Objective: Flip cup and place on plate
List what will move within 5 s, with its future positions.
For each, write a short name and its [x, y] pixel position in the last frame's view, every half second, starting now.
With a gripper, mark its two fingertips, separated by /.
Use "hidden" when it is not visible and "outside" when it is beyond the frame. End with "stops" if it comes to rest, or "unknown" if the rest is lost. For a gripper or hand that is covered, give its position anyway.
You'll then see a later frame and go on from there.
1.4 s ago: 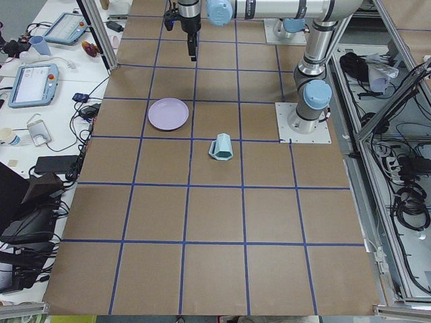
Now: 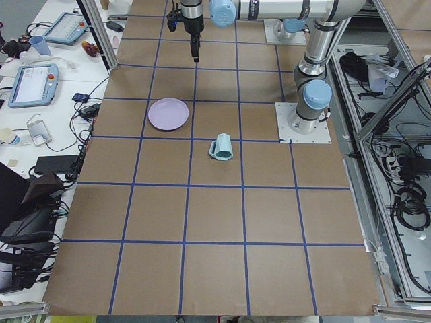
robot gripper: [196, 63]/[196, 59] [196, 78]/[196, 74] [196, 94]/[196, 89] [196, 109]/[195, 104] [204, 132]/[203, 127] [211, 156]/[211, 149] [216, 166]/[216, 157] [218, 165]/[217, 157] [219, 161]/[218, 154] [220, 157]/[218, 151] [221, 156]/[219, 151]

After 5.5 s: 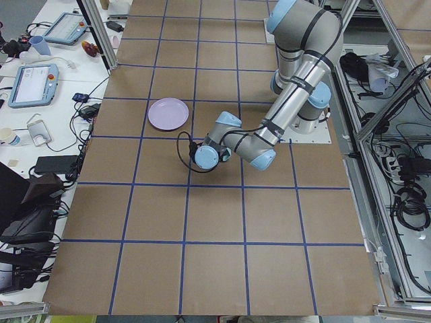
mint green faceted cup: [221, 147] [213, 142] [192, 128] [178, 118] [173, 113] [168, 108] stops
robot gripper: [222, 154]/[220, 150] [215, 146]/[214, 142] [192, 127]/[191, 123] [176, 114]/[176, 111] [171, 109]/[171, 106] [165, 104]/[167, 102] [162, 102]/[165, 100] [163, 104]/[165, 101] [163, 104]/[166, 101] [164, 99]/[167, 95] [168, 87]/[169, 84]

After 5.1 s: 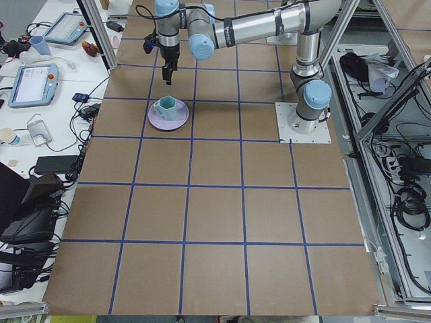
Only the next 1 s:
robot gripper: [168, 85]/[169, 81] [176, 75]/[176, 71] [183, 64]/[184, 61]

